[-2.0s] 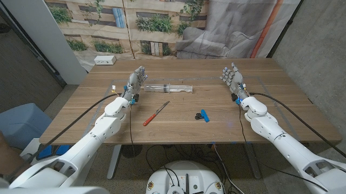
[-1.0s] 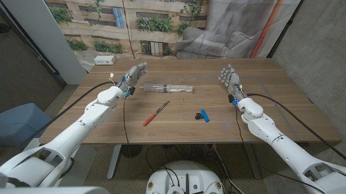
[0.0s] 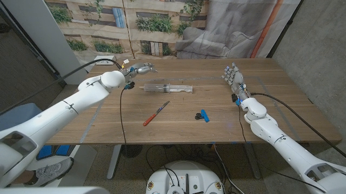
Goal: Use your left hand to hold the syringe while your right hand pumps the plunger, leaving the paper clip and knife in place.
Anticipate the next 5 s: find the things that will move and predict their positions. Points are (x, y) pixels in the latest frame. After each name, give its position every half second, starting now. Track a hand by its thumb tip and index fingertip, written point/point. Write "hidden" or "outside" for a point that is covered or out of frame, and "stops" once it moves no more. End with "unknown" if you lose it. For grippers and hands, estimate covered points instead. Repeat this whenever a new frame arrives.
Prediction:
left robot hand: (157, 71)/(154, 65) (156, 75)/(155, 66) (153, 78)/(155, 68) (152, 80)/(156, 71) (151, 83)/(157, 73) (153, 87)/(159, 76) (154, 90)/(160, 80) (155, 92)/(161, 81) (157, 93)/(163, 83) (158, 94)/(163, 85) (158, 95)/(164, 87)
right robot hand: (233, 63)/(227, 67) (234, 63)/(228, 66) (235, 63)/(229, 67) (235, 64)/(229, 67) (235, 64)/(229, 68) (236, 65)/(230, 68) (236, 65)/(230, 68) (236, 65)/(231, 68) (237, 66)/(232, 68) stops

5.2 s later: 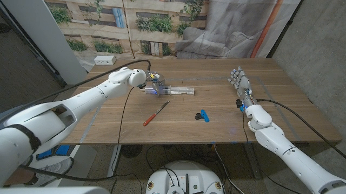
clear plastic syringe: (169, 91) (169, 93) (170, 87) (171, 81) (175, 78) (179, 76) (184, 73) (189, 72) (193, 72) (197, 72) (198, 71)
left robot hand: (158, 96)/(164, 87) (159, 97)/(164, 89) (160, 92)/(165, 85) (161, 87)/(165, 80) (164, 85)/(168, 78) (168, 83)/(171, 76) (173, 82)/(175, 73) (177, 82)/(179, 73) (182, 83)/(183, 72) (186, 83)/(186, 72) (187, 83)/(187, 72)
right robot hand: (240, 67)/(234, 70) (240, 66)/(234, 69) (239, 65)/(234, 67) (238, 63)/(234, 66) (239, 62)/(235, 66) (239, 61)/(237, 64) (241, 60)/(239, 63) (244, 59)/(243, 60) (244, 58)/(244, 57) (240, 60)/(242, 55) (235, 61)/(238, 54)

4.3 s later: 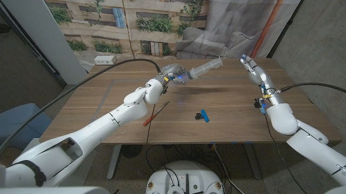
right robot hand: (241, 60)/(243, 56) (237, 61)/(239, 55) (232, 62)/(235, 54) (227, 61)/(230, 53) (223, 62)/(225, 53) (221, 63)/(223, 53) (218, 63)/(221, 53) (216, 62)/(218, 52) (213, 62)/(215, 51) (211, 63)/(212, 52) (208, 63)/(210, 53)

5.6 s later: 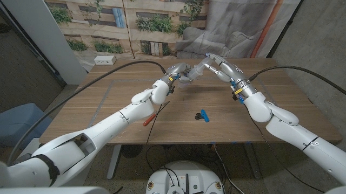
clear plastic syringe: (194, 72) (192, 73) (191, 74) (190, 75) (189, 76) (189, 77) (188, 76) (187, 76) (184, 76) (179, 78) (174, 80)
left robot hand: (191, 81)/(190, 69) (191, 81)/(191, 69) (191, 82)/(191, 69) (191, 82)/(191, 69) (191, 82)/(191, 69) (191, 82)/(191, 69) (190, 82)/(190, 69) (188, 82)/(188, 69) (185, 82)/(186, 70) (180, 84)/(182, 72) (174, 86)/(178, 75)
right robot hand: (205, 64)/(207, 54) (203, 66)/(204, 56) (200, 68)/(202, 59) (198, 71)/(199, 62) (196, 73)/(197, 64) (196, 72)/(197, 64) (199, 69)/(200, 61) (205, 64)/(205, 57) (211, 59)/(211, 53) (218, 56)/(217, 51) (223, 55)/(222, 52)

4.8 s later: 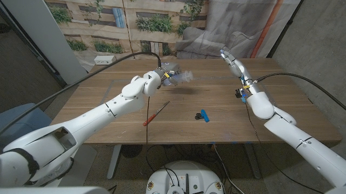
clear plastic syringe: (176, 79) (170, 81) (167, 84) (164, 86) (164, 91) (164, 92) stops
left robot hand: (176, 85)/(180, 73) (170, 87)/(175, 77) (167, 89)/(171, 79) (165, 92)/(169, 82) (164, 96)/(168, 86) (165, 97)/(169, 86) (166, 98)/(169, 85) (167, 97)/(169, 84) (167, 97)/(169, 84) (168, 97)/(169, 83) (169, 94)/(168, 81)
right robot hand: (222, 54)/(221, 51) (226, 56)/(224, 54) (230, 58)/(227, 60) (234, 61)/(228, 64) (234, 63)/(228, 66) (234, 65)/(229, 68) (235, 66)/(229, 70) (235, 67)/(229, 70) stops

